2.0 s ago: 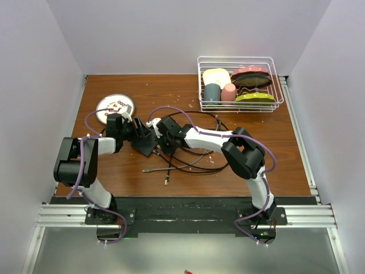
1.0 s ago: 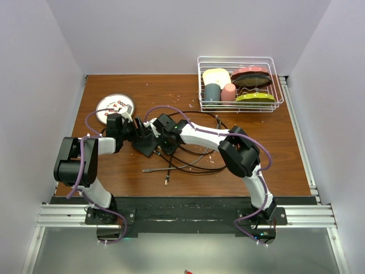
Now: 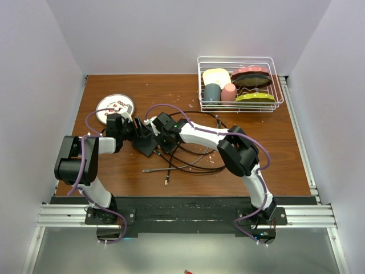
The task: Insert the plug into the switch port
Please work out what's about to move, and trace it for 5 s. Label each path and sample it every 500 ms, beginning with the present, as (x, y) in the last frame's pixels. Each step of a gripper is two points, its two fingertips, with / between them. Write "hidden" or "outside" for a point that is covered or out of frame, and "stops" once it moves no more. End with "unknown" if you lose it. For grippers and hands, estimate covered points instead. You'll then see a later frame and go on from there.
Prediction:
black network switch: (150, 139) (150, 138) (150, 137) (150, 135) (150, 133) (150, 131) (151, 132) (151, 133) (149, 137) stops
robot's left gripper: (143, 133)/(150, 132) (143, 133)/(149, 132) (144, 132)/(149, 131) (143, 130)/(148, 129) (144, 127)/(149, 127) (145, 126)/(151, 126) (147, 126)/(152, 126) (147, 126)/(153, 127) (140, 133)/(151, 132) (136, 125)/(149, 125) (139, 126)/(151, 127)
robot's right gripper: (165, 151)/(165, 151) (164, 151)/(165, 151) (164, 149)/(165, 149) (163, 147)/(163, 146) (162, 145)/(162, 144) (163, 144)/(163, 143) (163, 143)/(163, 143) (164, 144)/(164, 144) (159, 148)/(162, 146) (155, 142)/(167, 133) (163, 138)/(177, 129)

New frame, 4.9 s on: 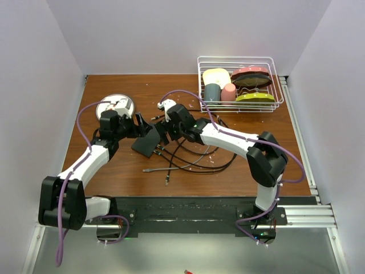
short black ethernet cable: (197, 143) (197, 142) (196, 140) (195, 139) (194, 140) (193, 140) (192, 140) (189, 138) stops
robot's left gripper: (139, 127)/(151, 127) (140, 127)/(152, 127) (140, 128)/(152, 128) (147, 124)/(157, 126) (151, 124)/(158, 126) (154, 127)/(159, 128) (158, 126)/(158, 127) stops
robot's right gripper: (162, 138)/(176, 129) (171, 139)/(178, 136) (176, 137)/(176, 137) (170, 135)/(170, 135) (168, 141)/(168, 141) (167, 140)/(167, 140) (167, 140)/(167, 140) (163, 143)/(173, 132) (161, 138)/(173, 127) (162, 132)/(169, 125) (160, 136)/(166, 130)

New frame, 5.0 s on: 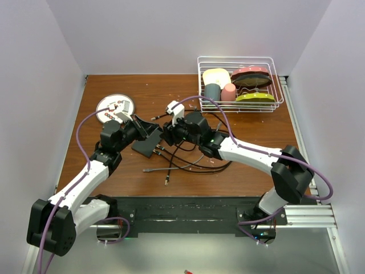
short black ethernet cable: (188, 136) (187, 136) (187, 137) (187, 137) (187, 137) (189, 140) (191, 142) (195, 144) (198, 146) stops
grey ethernet cable: (192, 156) (192, 156) (192, 156) (192, 156) (192, 156) (192, 156) (192, 156) (195, 158) (200, 160) stops
robot's left gripper: (157, 124)/(157, 124) (158, 125)/(158, 125) (158, 125)/(158, 125) (147, 125)/(160, 122) (140, 124)/(154, 122) (135, 123)/(151, 121) (135, 131)/(150, 128) (133, 133)/(148, 130) (135, 134)/(149, 132) (141, 133)/(154, 131) (142, 133)/(154, 132)
robot's right gripper: (160, 136)/(166, 130) (159, 133)/(163, 130) (161, 131)/(161, 131) (161, 132)/(161, 131) (162, 133)/(162, 133) (163, 139)/(163, 139) (166, 139)/(166, 139) (171, 145)/(171, 144) (178, 150)/(178, 150) (172, 147)/(172, 146) (168, 147)/(168, 147)

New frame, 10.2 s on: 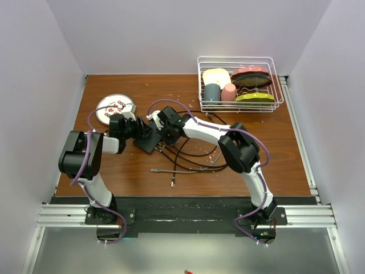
black network switch: (151, 136) (152, 135) (152, 133) (153, 131) (153, 129) (153, 130) (153, 137) stops
robot's left gripper: (146, 129)/(152, 129) (148, 128)/(154, 128) (150, 126)/(155, 127) (150, 125)/(156, 126) (150, 123)/(155, 124) (149, 123)/(155, 124) (149, 128)/(159, 129) (144, 124)/(157, 127) (137, 121)/(152, 122) (131, 124)/(148, 124) (131, 126)/(147, 125)
robot's right gripper: (167, 143)/(167, 142) (168, 141)/(168, 141) (168, 140)/(168, 140) (168, 139)/(168, 139) (167, 135)/(167, 135) (168, 136)/(168, 136) (163, 141)/(166, 138) (156, 134)/(168, 122) (160, 161)/(170, 146) (162, 171)/(168, 161) (162, 170)/(163, 168)

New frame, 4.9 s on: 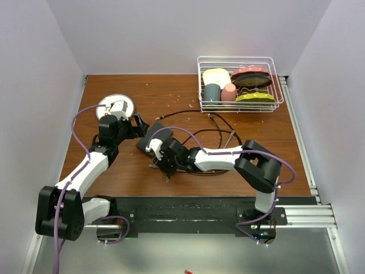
grey ethernet cable: (201, 160) (200, 164) (202, 150) (205, 146) (203, 165) (203, 169) (203, 168) (203, 167) stops
robot's left gripper: (131, 126)/(147, 125) (130, 126)/(147, 125) (130, 127)/(147, 126) (131, 127)/(148, 126) (136, 132)/(151, 133) (151, 140)/(160, 143) (156, 141)/(162, 145) (160, 142)/(162, 144) (161, 143)/(162, 144) (162, 143)/(162, 143) (159, 139)/(159, 139)
robot's right gripper: (161, 170)/(164, 166) (162, 166)/(162, 166) (178, 132)/(178, 132) (210, 109)/(210, 108) (173, 156)/(173, 156) (170, 162)/(170, 162) (171, 157)/(171, 157) (172, 155)/(172, 155) (172, 153)/(172, 152) (169, 154)/(177, 143) (162, 147)/(170, 137)

